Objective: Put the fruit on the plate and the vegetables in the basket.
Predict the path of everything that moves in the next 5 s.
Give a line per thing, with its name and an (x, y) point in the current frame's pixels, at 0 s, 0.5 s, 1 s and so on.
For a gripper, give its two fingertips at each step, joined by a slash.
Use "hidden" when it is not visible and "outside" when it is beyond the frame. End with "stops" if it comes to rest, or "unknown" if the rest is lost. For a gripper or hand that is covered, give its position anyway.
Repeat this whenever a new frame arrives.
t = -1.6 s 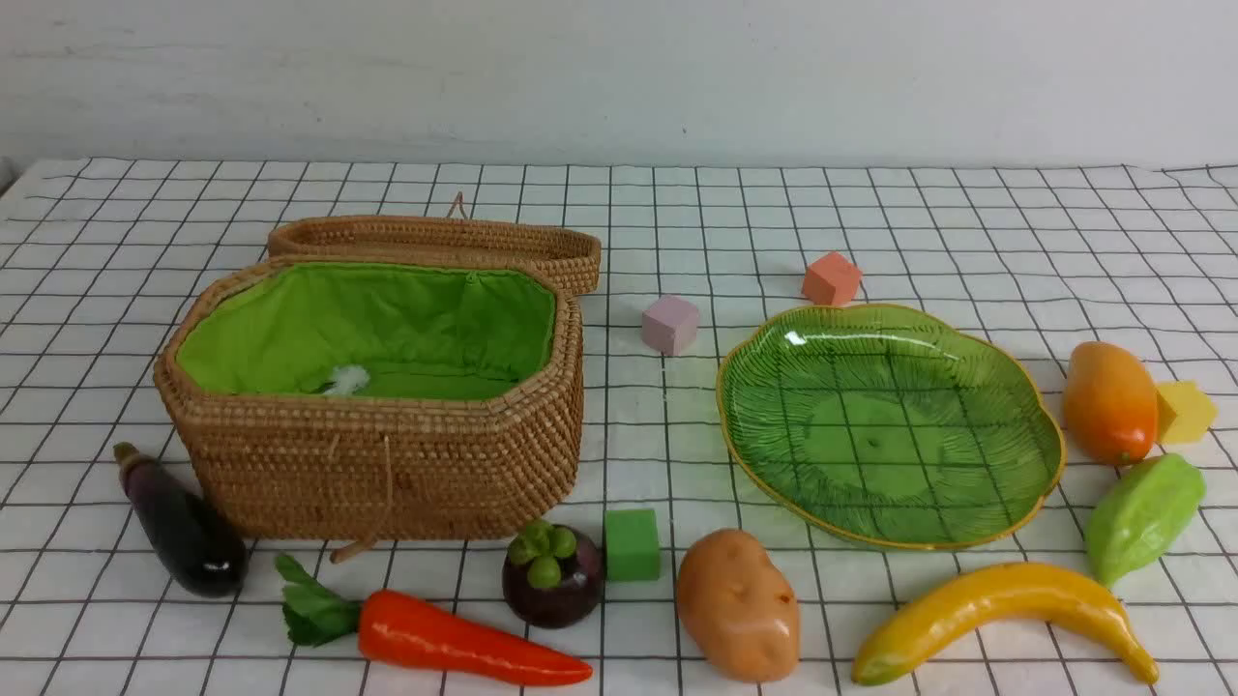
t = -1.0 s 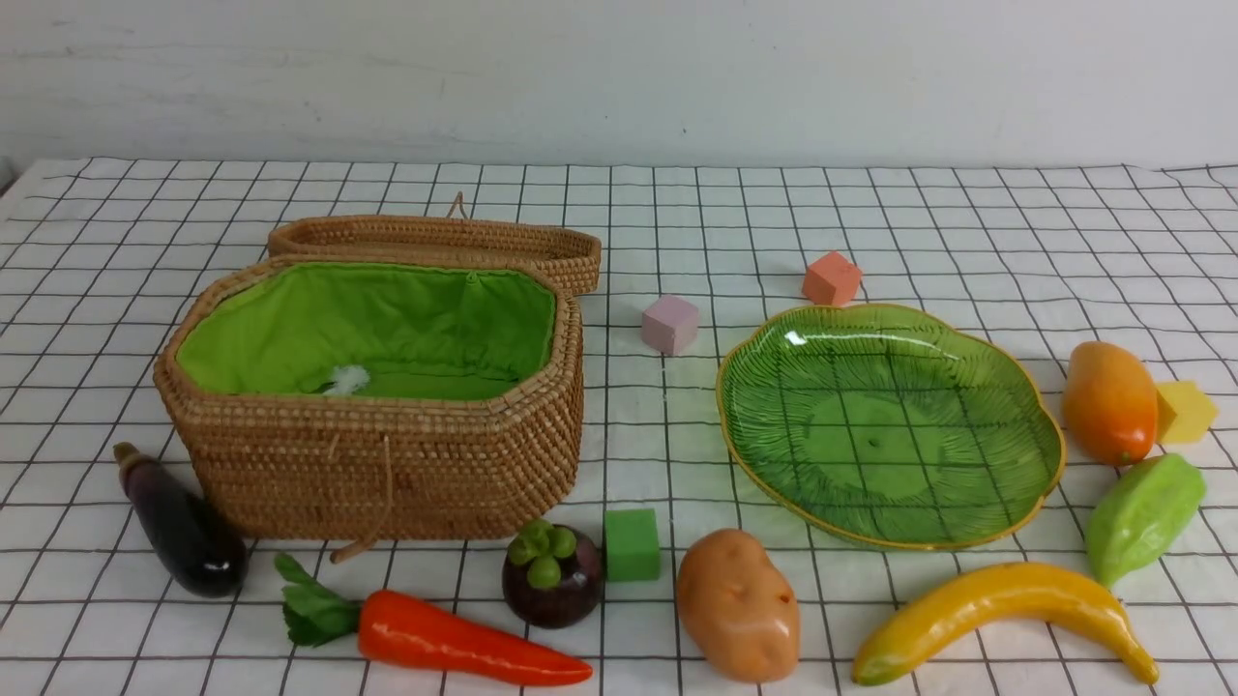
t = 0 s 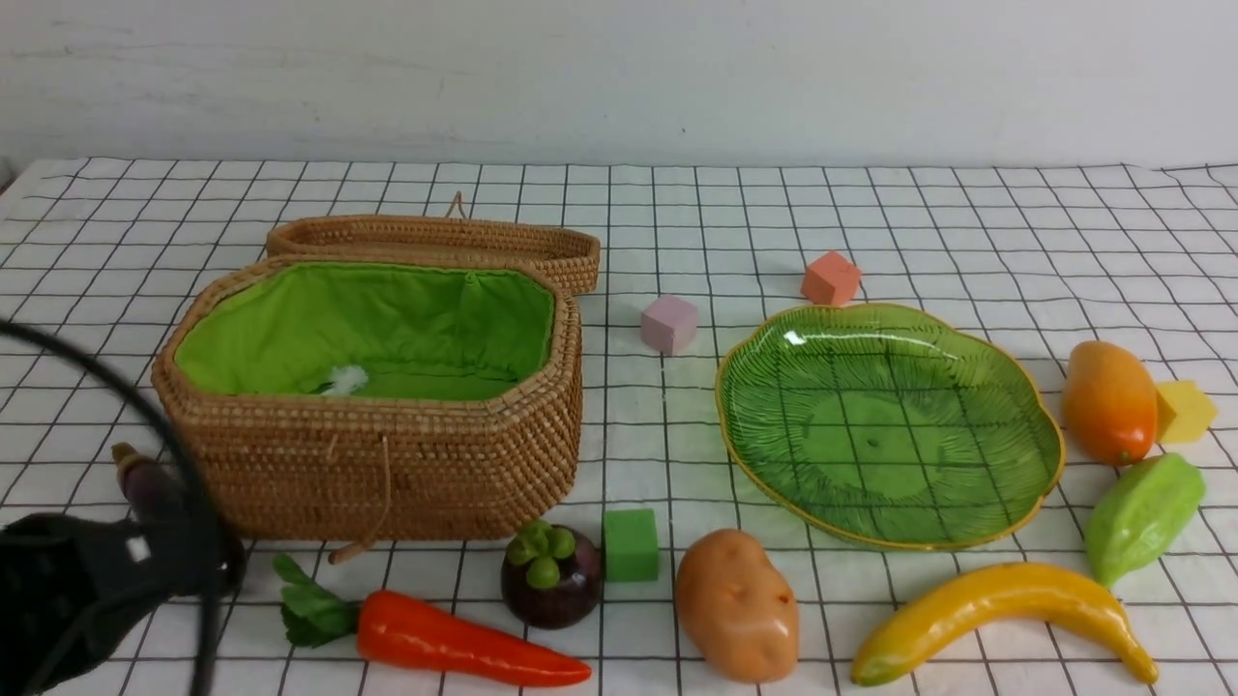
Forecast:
purple eggplant: (180, 522) (180, 522) (180, 522) (180, 522) (180, 522) (180, 522) (180, 522) (177, 523) (157, 527) (105, 495) (166, 341)
robot's left gripper: (191, 551)/(192, 551) (157, 591)/(157, 591) (24, 537)/(24, 537) (19, 475)/(19, 475) (49, 502)/(89, 474) (78, 519)/(136, 469) (107, 487)/(160, 439) (110, 496)/(162, 450) (113, 494)/(143, 472) (62, 437)/(98, 420) (50, 168)/(92, 152)

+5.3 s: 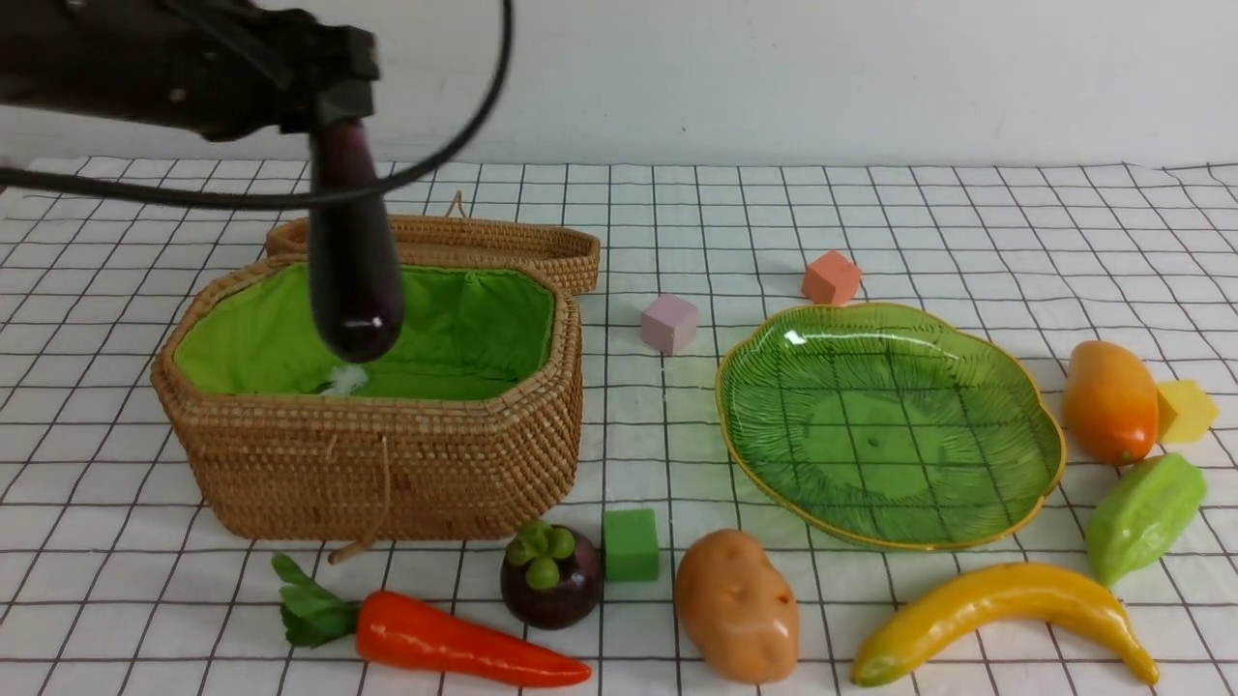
purple eggplant: (352, 242) (389, 232) (375, 306) (361, 380) hidden (358, 394) (358, 394) (358, 394) (358, 394) (376, 395) (391, 396)
orange carrot with green leaves: (433, 632) (433, 632) (433, 632) (433, 632) (433, 632) (433, 635) (410, 662) (352, 545) (323, 263) (358, 342) (387, 406)
robot's left gripper: (338, 106)/(376, 103) (384, 111)/(419, 114) (373, 125)/(414, 136) (351, 134)/(395, 144) (383, 527)/(383, 527) (444, 580)/(451, 663) (413, 633)/outside (345, 544)/(344, 618) (316, 241)/(334, 304) (317, 214)/(344, 308) (377, 379)/(380, 381)

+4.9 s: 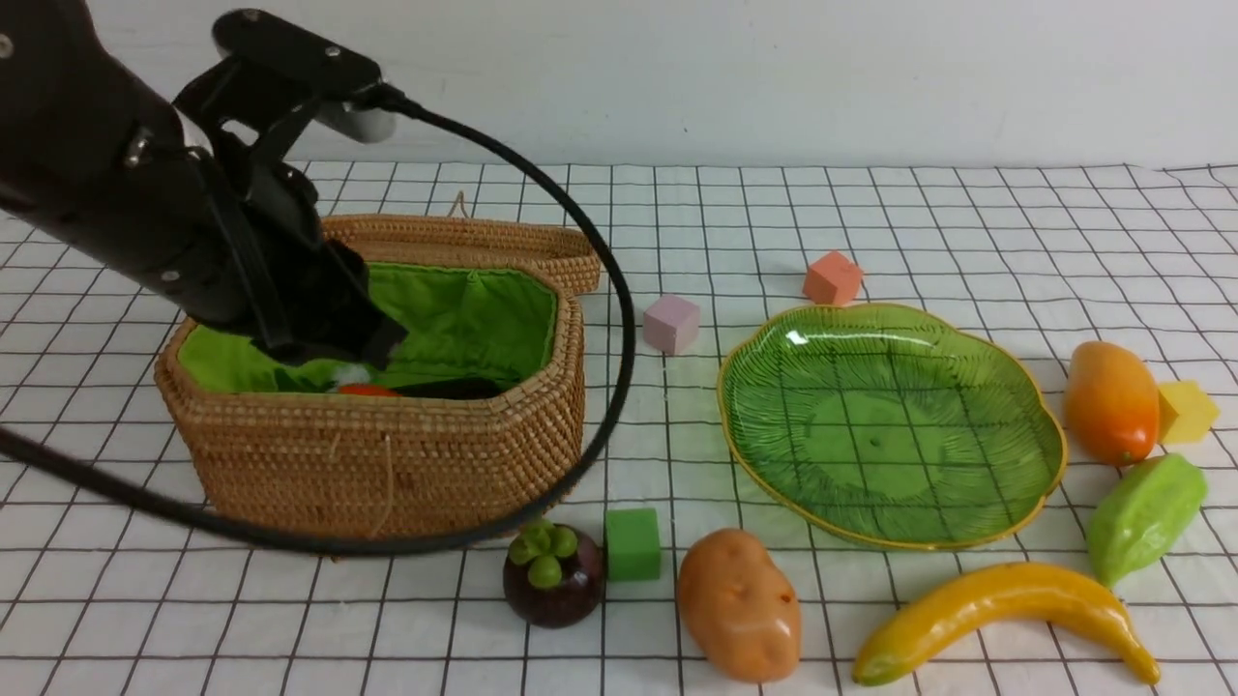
dark purple mangosteen: (553, 574) hidden hidden hidden hidden hidden hidden hidden hidden (631, 551) (811, 372)
robot's left gripper: (336, 325)/(367, 344) (475, 525)/(475, 525) (487, 525)/(500, 546) (539, 539)/(587, 618) (537, 531)/(582, 612) (533, 520)/(569, 602) (553, 556)/(601, 631) (552, 584)/(602, 655) (533, 572)/(585, 639) (529, 560)/(582, 628) (718, 345)/(791, 389)

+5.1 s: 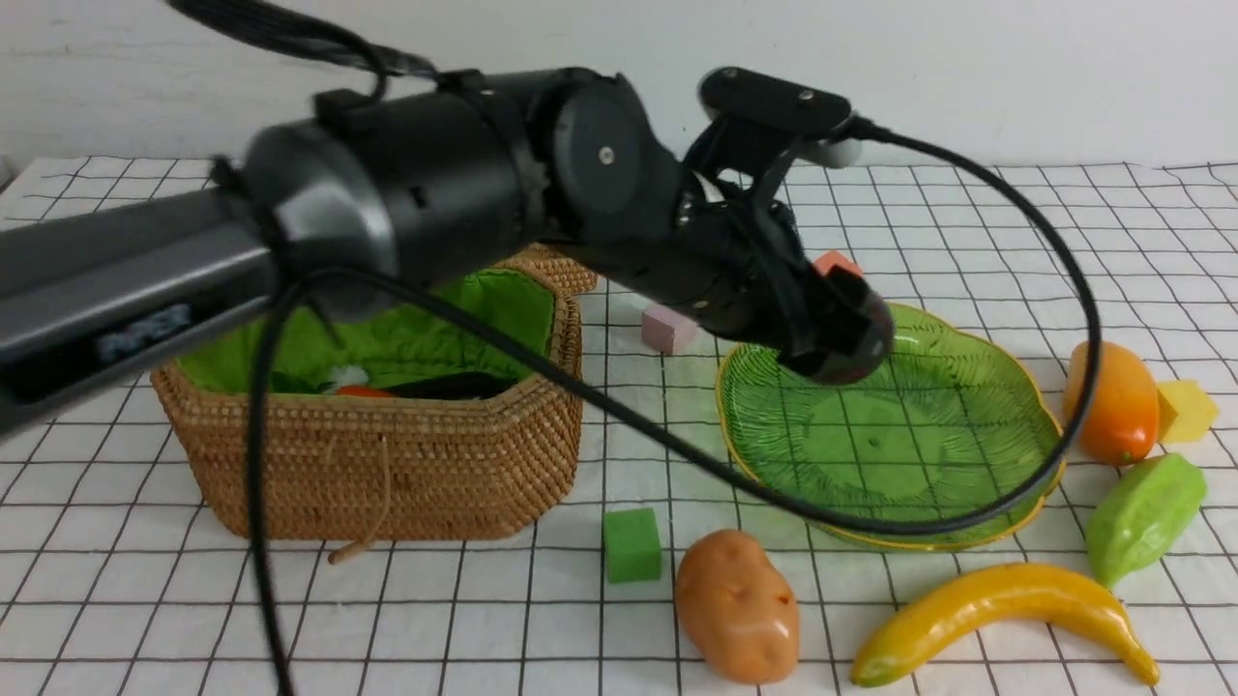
dark purple mangosteen: (847, 336) (879, 425) (874, 449) (863, 413) (860, 403) hidden hidden hidden hidden (861, 406) (861, 406)
brown potato: (737, 605) (737, 605) (737, 605) (737, 605) (737, 605) (737, 605) (740, 597) (745, 583) (750, 568) (476, 343) (407, 307)
robot's left gripper: (786, 315)/(859, 352) (864, 365)/(928, 405) (822, 279)/(899, 315) (609, 235)/(609, 235) (308, 615)/(308, 615) (193, 624)/(193, 624) (196, 629)/(196, 629) (193, 656)/(193, 656) (182, 673)/(182, 673) (23, 498)/(23, 498) (28, 503)/(28, 503)
robot's right gripper: outside outside outside outside (954, 588)/(976, 581) (758, 580)/(820, 556) (684, 631)/(789, 600) (683, 645)/(774, 615) (705, 612)/(801, 580) (415, 285)/(508, 252) (371, 329)/(451, 261)

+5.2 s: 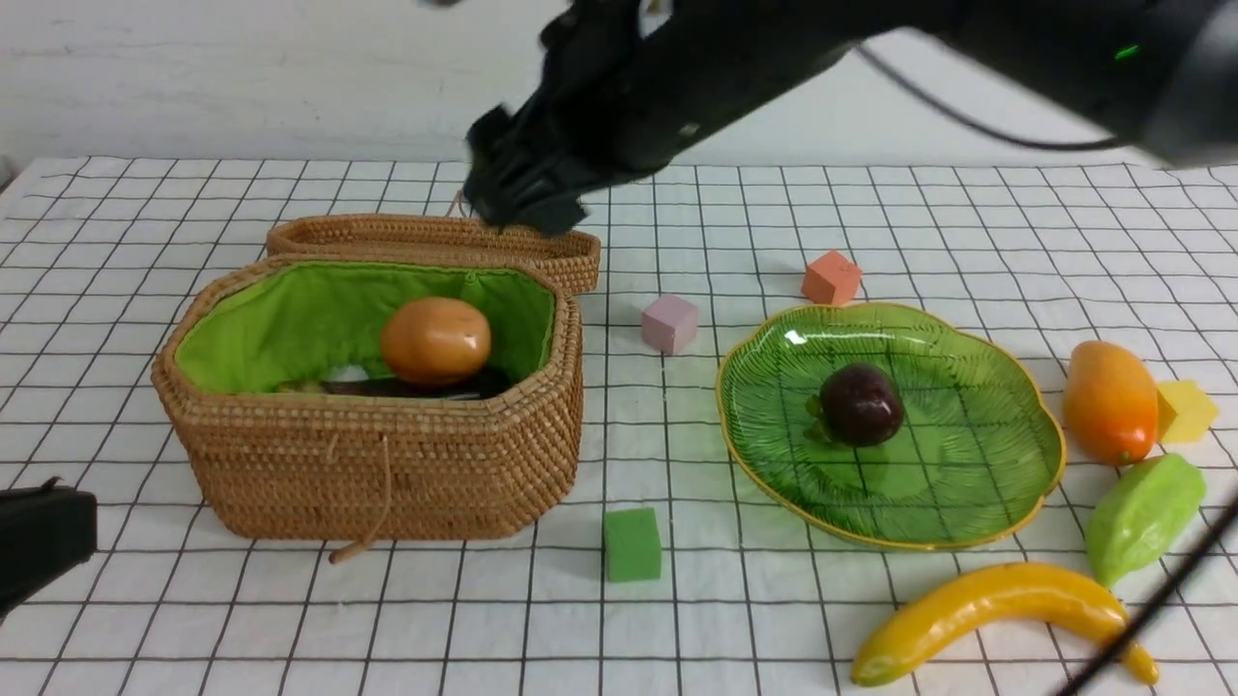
brown potato: (435, 342) (437, 351) (439, 360) stops
yellow banana: (1006, 611) (996, 613) (987, 615) (977, 617) (959, 521) (941, 425) (931, 374) (932, 390) stops
light green ridged gourd: (1143, 518) hidden hidden hidden hidden hidden (1143, 518) (1143, 518) (1143, 518) (1158, 542) (1097, 518)
robot's left gripper: (67, 514)/(67, 514) (275, 680)/(275, 680) outside outside outside outside outside outside outside outside outside
robot's right gripper: (485, 201)/(560, 140) (1019, 202)/(1020, 202) (1094, 623)/(1131, 565) (1031, 659)/(1062, 595) (1058, 665)/(1078, 629) (1003, 413)/(1047, 402) (959, 454)/(1004, 458) (996, 385)/(1091, 391) (1143, 472)/outside (1095, 516)/(1185, 556) (1135, 583)/(1214, 603)

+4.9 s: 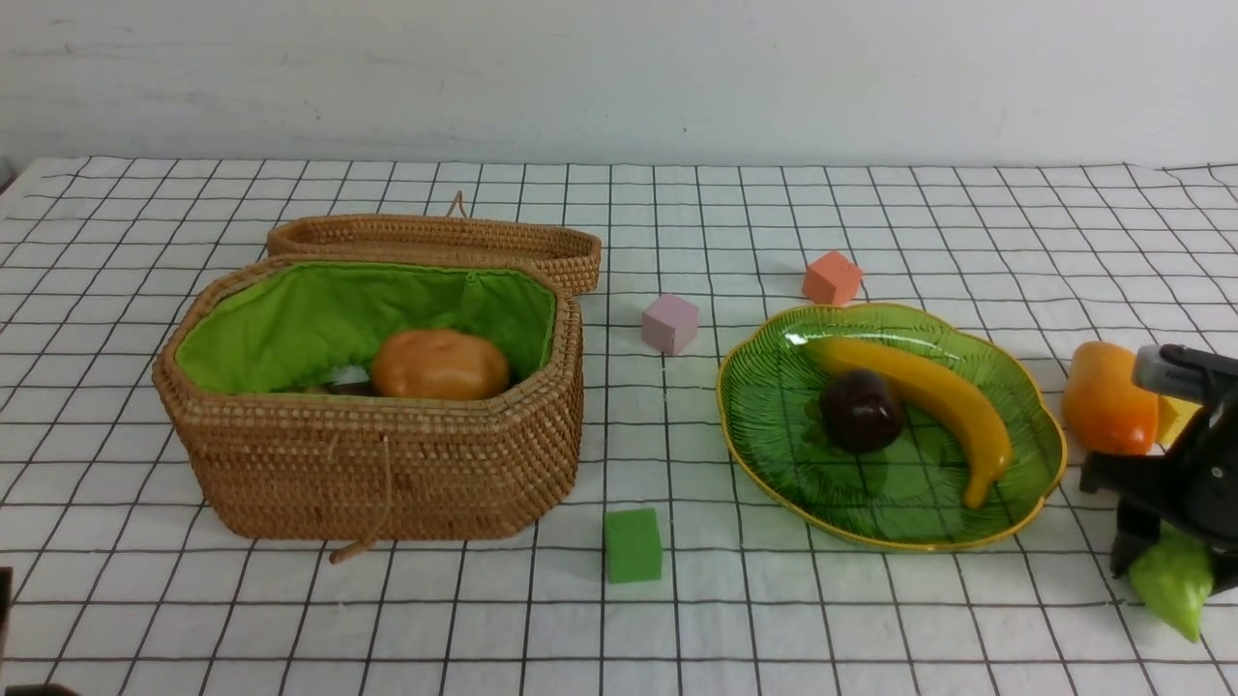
dark purple mangosteen: (861, 412) (861, 412) (861, 412) (861, 412) (861, 412) (861, 412) (861, 412) (861, 412) (861, 412) (854, 405) (838, 387)
light green ridged gourd: (1170, 563) (802, 341) (486, 183) (380, 277) (275, 371) stops
orange mango: (1110, 402) (1110, 402) (1110, 402) (1110, 402) (1110, 402) (1105, 401) (1087, 396) (1049, 386) (1011, 375) (972, 394) (932, 456)
robot's left gripper: outside (302, 655)/(303, 657) (137, 503)/(139, 504) (136, 513)/(137, 513) (272, 564)/(274, 565) (347, 622)/(348, 624) (346, 592)/(347, 595) (346, 592)/(347, 594) (354, 605)/(355, 607) (358, 625)/(359, 627) (360, 648)/(361, 650)
robot's right gripper: (1117, 563)/(1193, 584) (1009, 407)/(1081, 421) (400, 241)/(461, 205) (439, 202)/(510, 153) (1182, 288)/(1182, 288) (1093, 352)/(1176, 390) (1055, 370)/(1132, 401) (1031, 378)/(1099, 412) (1085, 324)/(1165, 348) (886, 434)/(955, 417) (883, 423)/(964, 402)

